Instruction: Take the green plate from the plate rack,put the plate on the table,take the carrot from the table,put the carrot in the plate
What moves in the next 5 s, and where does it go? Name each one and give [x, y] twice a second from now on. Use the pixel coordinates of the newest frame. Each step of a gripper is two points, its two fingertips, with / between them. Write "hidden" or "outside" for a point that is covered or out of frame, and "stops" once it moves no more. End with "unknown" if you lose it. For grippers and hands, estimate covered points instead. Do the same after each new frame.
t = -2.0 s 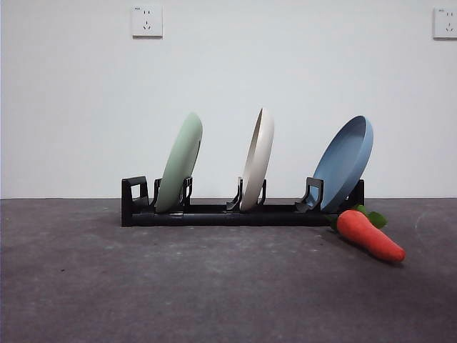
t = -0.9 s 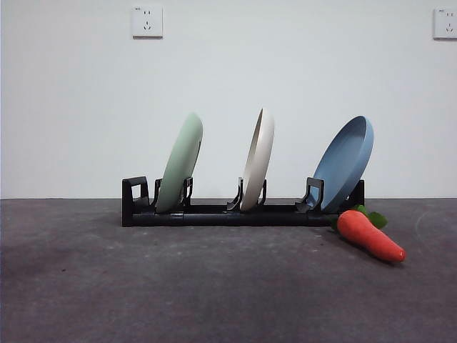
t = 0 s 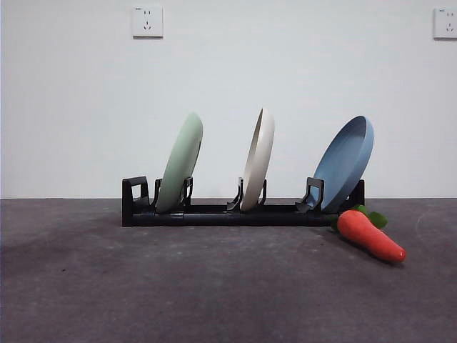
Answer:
green plate: [179, 162] [179, 162] [179, 162] [181, 161] [181, 160] [178, 88] [184, 56] [214, 173] [206, 235] [208, 251] [208, 252]
left gripper: outside [136, 55]/[178, 33] [168, 130]/[208, 124] [189, 135]/[200, 129] [198, 136]/[199, 131] [197, 58]/[198, 52] [213, 32]/[218, 24] [245, 174]/[247, 164] [227, 257]/[229, 245] [238, 251]/[239, 235] outside
right gripper: outside outside outside outside outside outside outside outside outside [410, 54]/[456, 68] [347, 174]/[410, 184]

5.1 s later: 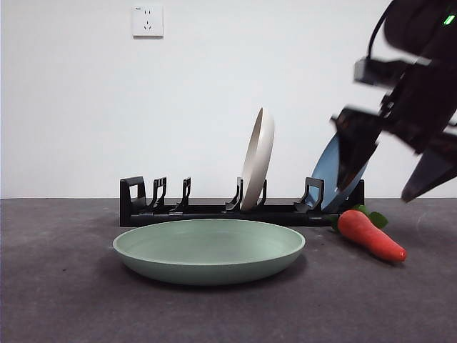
orange carrot with green leaves: [367, 234] [370, 234] [339, 232] [240, 221] [212, 233] [211, 238] stops
right gripper: [338, 191]/[403, 201] [331, 228]/[383, 228] [305, 227]/[339, 220] [211, 210]/[246, 206] [182, 225]/[225, 227] [217, 121]/[288, 148] [393, 0]/[444, 50] outside outside outside outside

